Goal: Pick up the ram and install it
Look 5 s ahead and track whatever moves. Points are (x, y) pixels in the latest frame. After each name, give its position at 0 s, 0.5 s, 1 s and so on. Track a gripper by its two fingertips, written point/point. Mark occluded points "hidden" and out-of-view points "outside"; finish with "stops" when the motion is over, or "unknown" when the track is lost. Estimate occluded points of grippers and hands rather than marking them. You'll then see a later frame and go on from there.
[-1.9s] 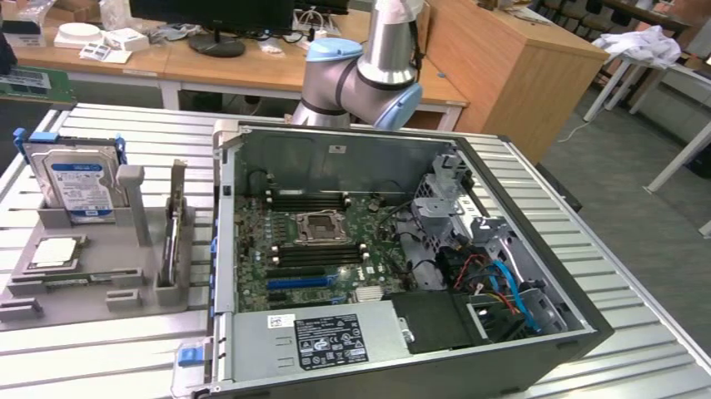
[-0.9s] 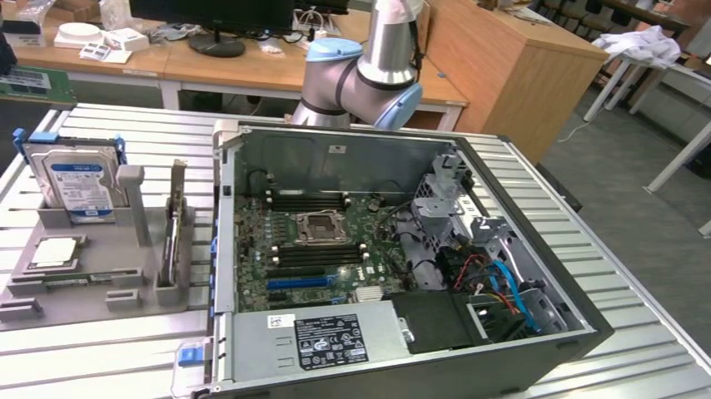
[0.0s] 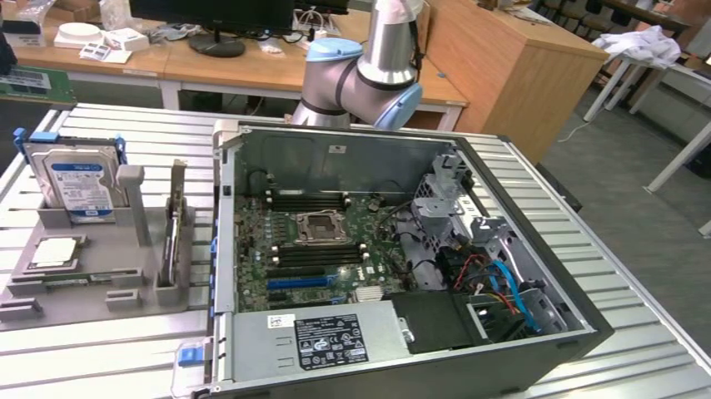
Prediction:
green RAM stick: (22, 83) (24, 90) (25, 100) (25, 108) (26, 110) (28, 111) (34, 111) (41, 112) (48, 112) (60, 112) (76, 113)
gripper: outside (1, 74)/outside (5, 85)/(4, 86) (9, 96)/(8, 97) (10, 97)/(8, 98) (20, 98)/(18, 99) (40, 99)/(39, 101) (58, 101)/(57, 102) (75, 103)/(74, 104) (89, 104)/(88, 105) (108, 105)/(107, 107)

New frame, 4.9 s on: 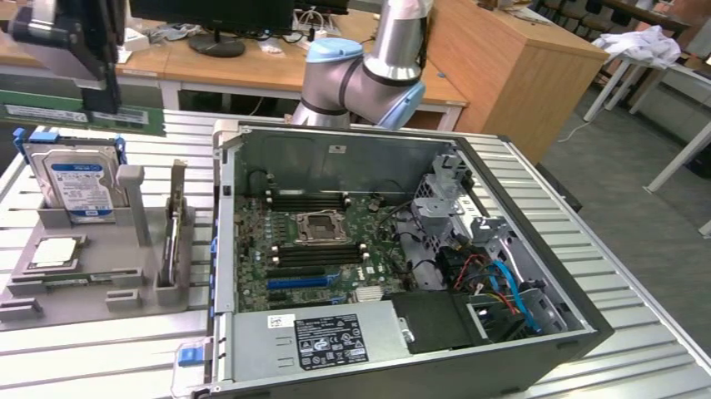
green RAM stick: (72, 113) (92, 114) (112, 115) (136, 116) (158, 117) (180, 120) (199, 121) (217, 122) (233, 124) (250, 125) (267, 126)
gripper: (104, 105)/(103, 106) (126, 107)/(125, 108) (148, 108)/(148, 109) (170, 110)/(170, 111) (192, 111)/(192, 113) (214, 113)/(214, 114) (233, 114)/(233, 116) (249, 116)/(249, 117) (265, 117)/(265, 118) (281, 118)/(281, 119) (296, 119)/(297, 120)

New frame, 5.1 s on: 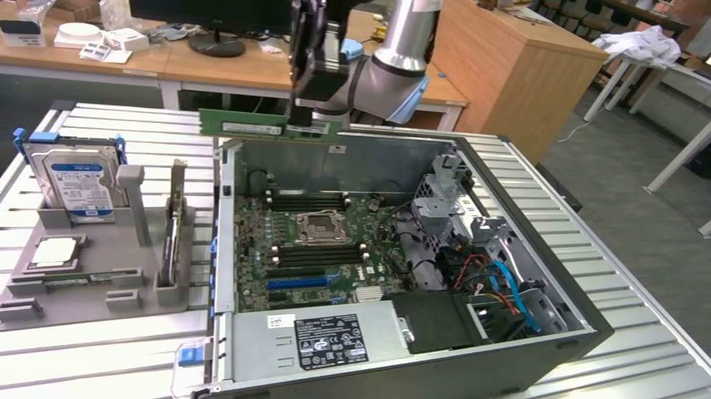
green RAM stick: (270, 126) (281, 127) (292, 128) (303, 129) (310, 130) (315, 131) (320, 131) (325, 132) (327, 131) (327, 128) (327, 124)
gripper: (299, 119)/(299, 121) (313, 121)/(313, 122) (325, 122)/(326, 123) (332, 122)/(333, 123) (339, 123)/(340, 124) (346, 124)/(347, 125) (351, 124)/(352, 125) (351, 124)/(352, 125) (353, 124)/(353, 125) (352, 120)/(353, 121) (350, 114)/(351, 116)

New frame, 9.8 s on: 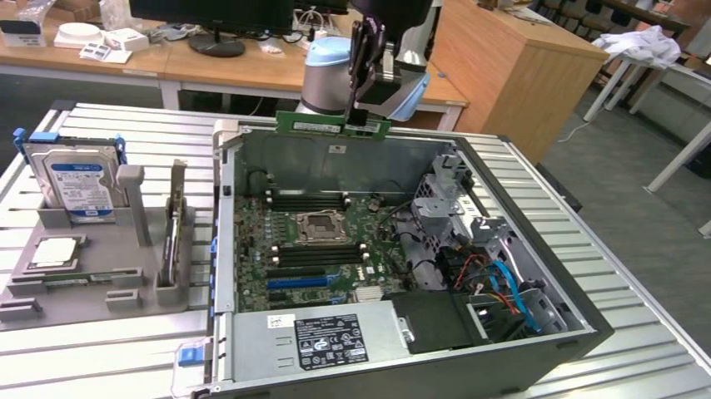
green RAM stick: (332, 126) (331, 131) (330, 136) (329, 141) (329, 143) (330, 144) (331, 145) (335, 147) (342, 149) (347, 150) (348, 152)
gripper: (354, 120)/(354, 121) (353, 122)/(353, 123) (352, 129)/(352, 129) (350, 135)/(350, 136) (349, 138)/(350, 139) (350, 139)/(350, 140) (352, 140)/(352, 141) (354, 141)/(355, 142) (362, 143)/(362, 144) (368, 144)/(368, 145) (368, 145)/(368, 146)

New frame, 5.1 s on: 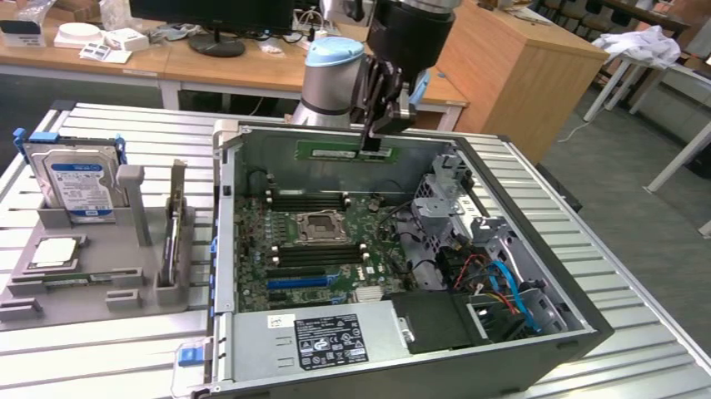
green RAM stick: (348, 152) (346, 158) (344, 164) (343, 169) (342, 174) (341, 176) (341, 176) (340, 178) (339, 180) (338, 185) (337, 190)
gripper: (367, 147)/(368, 147) (366, 152)/(366, 153) (364, 158)/(364, 159) (362, 164)/(363, 165) (361, 170)/(361, 170) (360, 171)/(361, 172) (360, 171)/(360, 172) (360, 171)/(360, 172) (359, 174)/(360, 175) (358, 179)/(358, 180) (356, 184)/(357, 185)

